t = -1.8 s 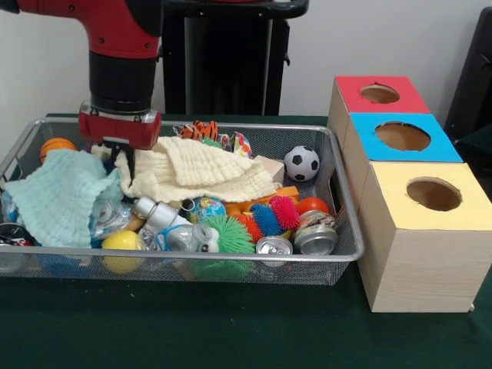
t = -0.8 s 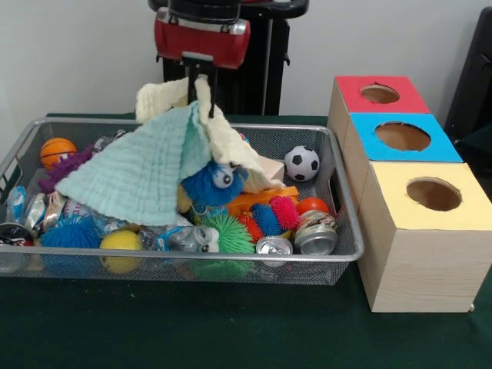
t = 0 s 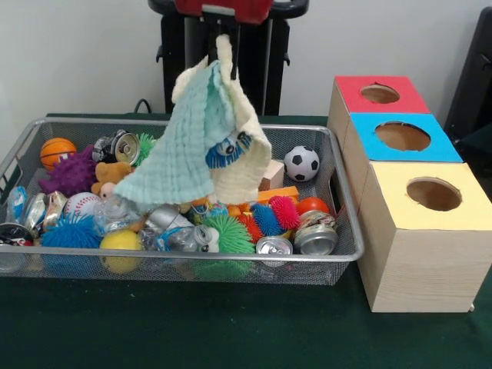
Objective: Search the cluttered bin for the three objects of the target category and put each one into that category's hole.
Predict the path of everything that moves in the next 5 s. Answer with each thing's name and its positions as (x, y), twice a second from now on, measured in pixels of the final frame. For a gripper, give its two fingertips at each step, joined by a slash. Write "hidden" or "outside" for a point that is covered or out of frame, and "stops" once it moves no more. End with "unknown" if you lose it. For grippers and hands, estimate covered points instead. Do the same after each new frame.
cream cloth: (230, 127) (255, 85) (275, 54) (276, 51) (280, 52) (299, 55) (315, 56) (319, 58) (329, 59) (340, 60) (325, 109)
mint cloth: (183, 146) (212, 93) (237, 67) (235, 62) (237, 61) (260, 66) (278, 70) (279, 73) (289, 76) (298, 79) (281, 156)
blue spiky toy with eyes: (225, 145) (249, 89) (272, 45) (275, 38) (281, 35) (299, 42) (317, 42) (319, 46) (328, 48) (337, 52) (317, 134)
gripper: (217, 75)/(217, 75) (232, 12)/(232, 12) outside outside outside outside outside outside outside outside outside

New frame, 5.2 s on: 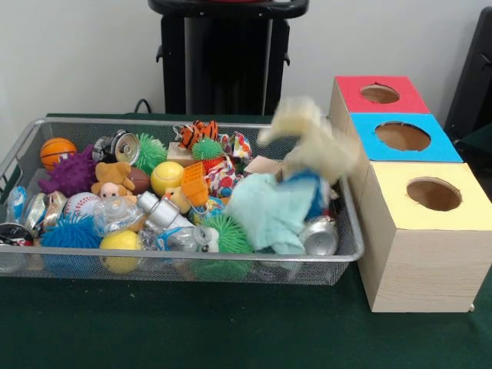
mint cloth: (270, 213) (250, 220) stops
blue spiky toy with eyes: (303, 193) (292, 178) stops
gripper: outside outside outside (234, 53)/(200, 50) (194, 92)/(162, 88) (221, 140)/(190, 139) (246, 156)/(219, 157) (238, 136)/(214, 138) (250, 127)/(227, 130) (264, 135)/(241, 139) (265, 141)/(243, 144)

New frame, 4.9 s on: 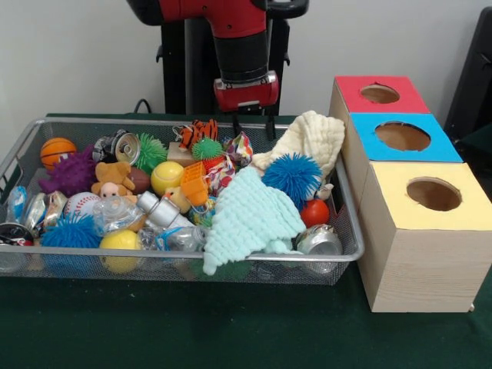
gripper: (265, 141)/(243, 144) (260, 143)/(237, 146) (256, 145)/(233, 148) (243, 146)/(242, 147) (245, 145)/(245, 145) (245, 137)/(245, 137) (233, 121)/(233, 121) (254, 116)/(228, 116) (277, 120)/(250, 121) (283, 140)/(258, 141) (259, 146)/(234, 147)

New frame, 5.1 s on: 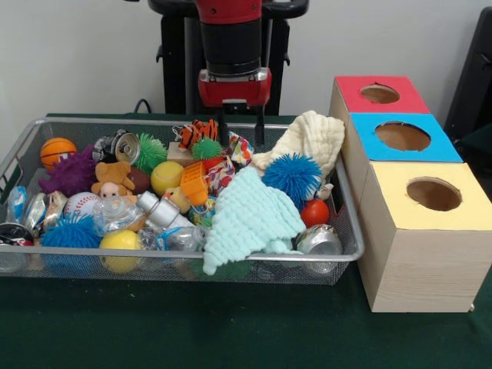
gripper: (251, 145)/(225, 146) (238, 143)/(212, 143) (268, 150)/(243, 152) (274, 152)/(250, 154) (260, 152)/(236, 154) (233, 148)/(208, 149) (235, 146)/(209, 146) (255, 148)/(230, 149) (239, 148)/(214, 149) (227, 148)/(203, 149) (247, 152)/(224, 154)

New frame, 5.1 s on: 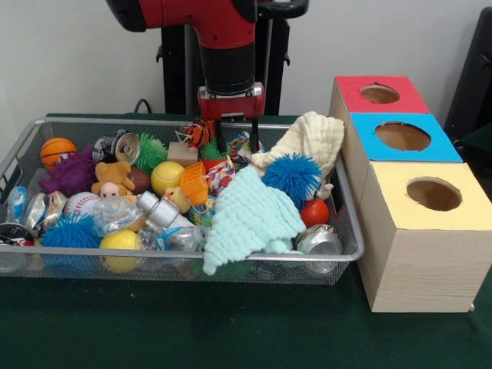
gripper: (248, 152)/(225, 154) (241, 152)/(218, 154) (239, 149)/(215, 151) (261, 138)/(237, 141) (273, 128)/(249, 132) (292, 131)/(270, 135) (301, 139)/(279, 142) (286, 136)/(262, 139) (257, 127)/(232, 128) (282, 129)/(258, 131) (298, 136)/(276, 139)

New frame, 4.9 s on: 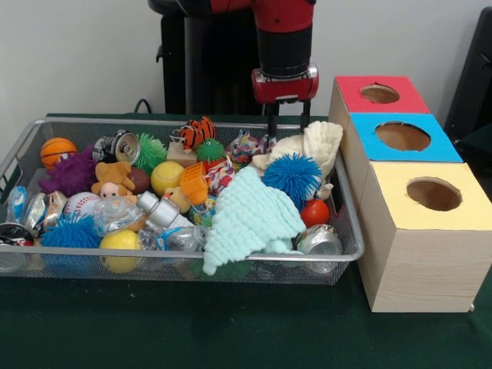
multicolored dotted cloth: (249, 147) (246, 150) (244, 152) (244, 150) (246, 151) (251, 153) (251, 155) (242, 162) (234, 164) (230, 152) (235, 142)
gripper: (299, 134)/(276, 137) (288, 143)/(266, 146) (267, 144)/(244, 145) (254, 145)/(230, 146) (257, 148)/(233, 150) (266, 162)/(244, 164) (259, 164)/(245, 166) (242, 172)/(242, 172) (231, 167)/(231, 167) (228, 152)/(228, 152) (233, 142)/(233, 142)

